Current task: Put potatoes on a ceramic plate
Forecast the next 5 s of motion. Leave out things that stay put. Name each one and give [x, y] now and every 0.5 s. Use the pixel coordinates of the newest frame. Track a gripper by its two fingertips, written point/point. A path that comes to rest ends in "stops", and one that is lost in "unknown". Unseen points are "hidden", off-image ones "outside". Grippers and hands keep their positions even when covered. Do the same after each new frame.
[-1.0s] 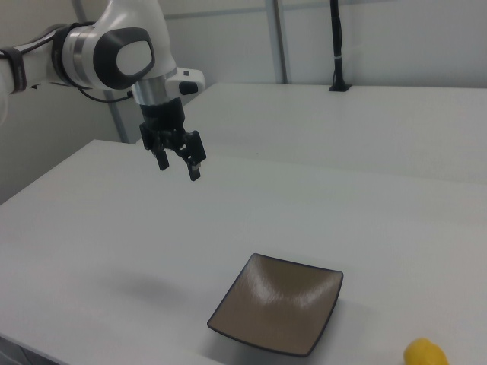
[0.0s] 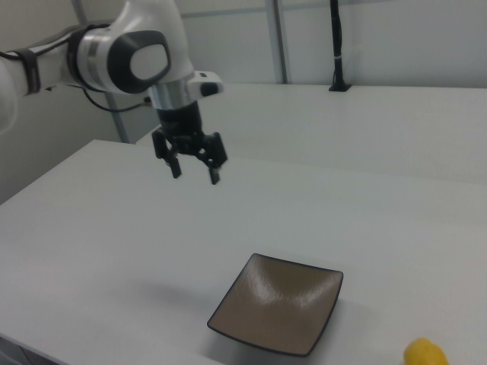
yellow potato: [427, 360] [427, 360] [427, 360] [427, 360] [427, 360] [427, 360] [427, 360] [415, 347] [400, 331] [384, 316] [341, 313]
gripper: [215, 183]/[180, 177] [275, 197]/[233, 200] [349, 233]/[301, 245] [389, 276]/[341, 292] [428, 318]/[380, 339] [438, 342]/[391, 363] [446, 353]/outside [450, 355]/outside [450, 345]/[416, 361] [402, 312]/[367, 319] [347, 278]/[315, 277]

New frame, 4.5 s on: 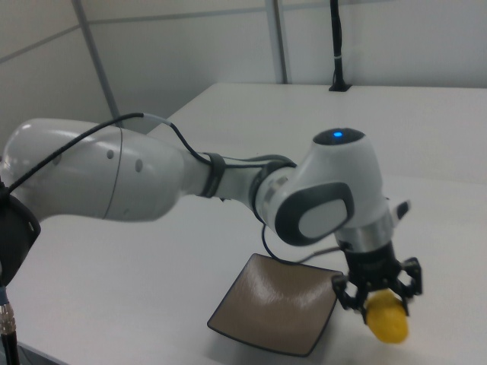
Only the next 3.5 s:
yellow potato: [387, 316] [343, 313] [299, 310] [264, 308] stops
gripper: [406, 314]/[370, 321] [349, 279]/[317, 278] [338, 275]/[302, 270] [341, 271]/[299, 265] [310, 247]/[272, 235] [246, 205]/[213, 193] [192, 176]/[160, 169] [203, 181]/[171, 173]

